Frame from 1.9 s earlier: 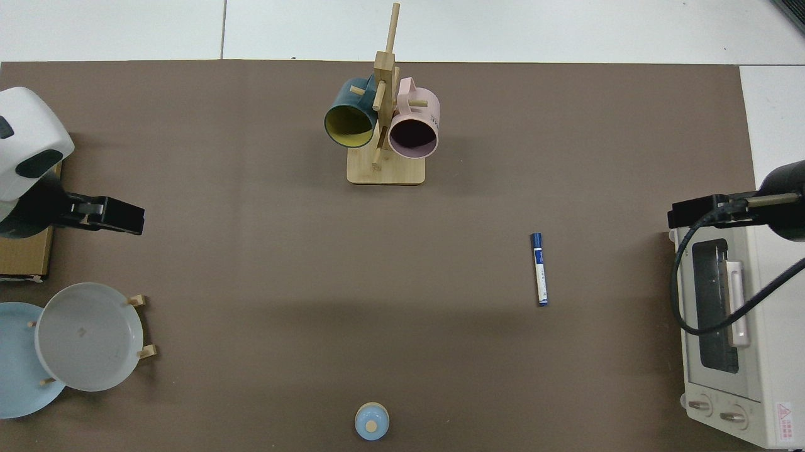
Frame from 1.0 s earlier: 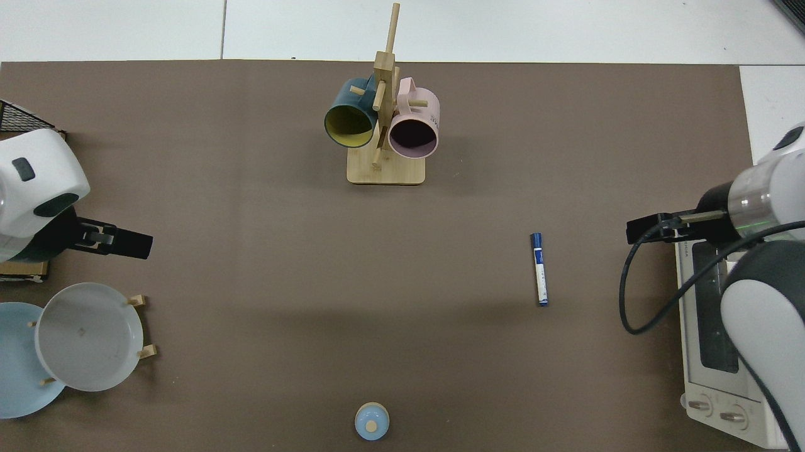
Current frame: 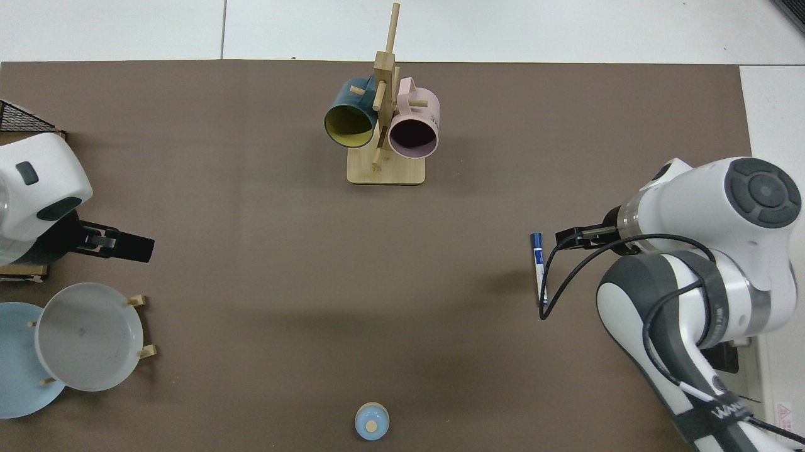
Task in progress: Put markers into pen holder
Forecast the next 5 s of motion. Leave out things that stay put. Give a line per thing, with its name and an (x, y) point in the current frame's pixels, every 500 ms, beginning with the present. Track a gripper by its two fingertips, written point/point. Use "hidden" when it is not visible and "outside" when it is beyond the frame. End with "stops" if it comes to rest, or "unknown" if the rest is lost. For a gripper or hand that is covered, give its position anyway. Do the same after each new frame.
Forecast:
blue and white marker: (540, 269) (540, 269) (540, 269) (540, 269) (539, 268) (537, 266) (539, 270) (507, 275) (443, 276) (406, 268) (391, 262)
robot's left gripper: (148, 253)/(82, 240) (149, 254)/(83, 241) (148, 254)/(82, 241) (149, 254)/(83, 241) (149, 258)/(86, 237) (148, 260)/(93, 224) (141, 269)/(110, 211) (167, 275)/(149, 211) (214, 283)/(198, 218) (290, 298)/(279, 229) (343, 329)/(334, 260)
robot's right gripper: (594, 239)/(547, 243) (569, 244)/(526, 248) (558, 245)/(519, 249) (547, 244)/(522, 246) (538, 244)/(530, 245) (542, 236)/(533, 235) (568, 233)/(559, 230) (525, 250)/(516, 243) (473, 257)/(466, 248) (439, 258)/(435, 247) (430, 255)/(428, 243)

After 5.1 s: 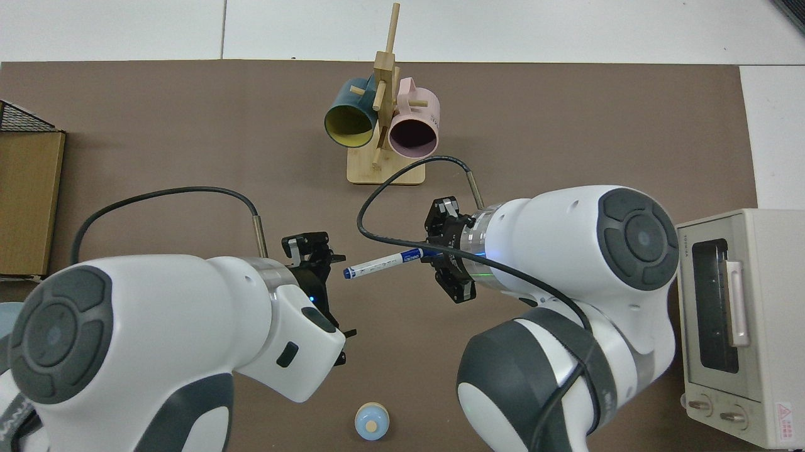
blue and white marker: (389, 261) (375, 270) (370, 276) (371, 284) (373, 288) (370, 290) (351, 285) (307, 282) (210, 270) (112, 250) (29, 223)
robot's left gripper: (351, 329)/(341, 261) (364, 327)/(350, 265) (368, 322)/(355, 274) (363, 301)/(357, 284) (361, 298)/(358, 287) (354, 301)/(350, 290) (336, 298)/(332, 287) (289, 294)/(286, 284) (185, 281)/(183, 270) (78, 261)/(79, 249) outside
robot's right gripper: (425, 258)/(423, 247) (415, 265)/(413, 254) (407, 272)/(405, 260) (408, 280)/(405, 269) (409, 283)/(404, 266) (445, 303)/(415, 250) (559, 268)/(503, 246) (680, 248)/(614, 255) (714, 229)/(645, 229) (722, 207)/(653, 202) (719, 211)/(651, 207)

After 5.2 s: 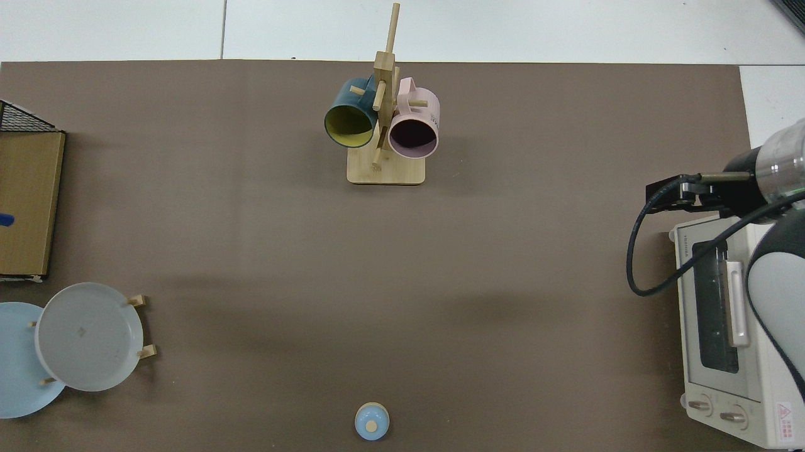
robot's left gripper: outside outside outside outside outside outside outside (95, 207)/(48, 155) (146, 205)/(82, 185) (135, 215)/(69, 200) (161, 220)/(93, 207)

